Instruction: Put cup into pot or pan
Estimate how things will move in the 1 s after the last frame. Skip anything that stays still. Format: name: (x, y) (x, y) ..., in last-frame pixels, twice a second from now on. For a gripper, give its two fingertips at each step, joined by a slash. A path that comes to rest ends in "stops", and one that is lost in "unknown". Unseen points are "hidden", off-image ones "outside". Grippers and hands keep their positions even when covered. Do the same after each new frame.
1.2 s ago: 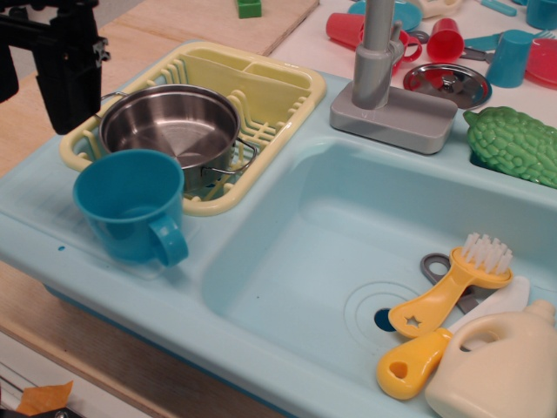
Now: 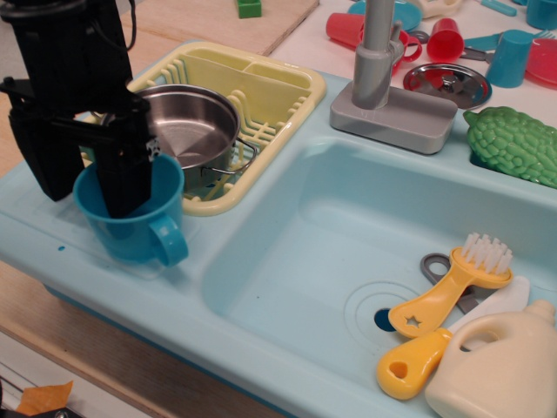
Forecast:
blue cup with handle: (132, 207) (135, 192) (155, 153)
black gripper: (61, 199)/(117, 218) (78, 193)/(105, 203) (104, 151)/(122, 158)

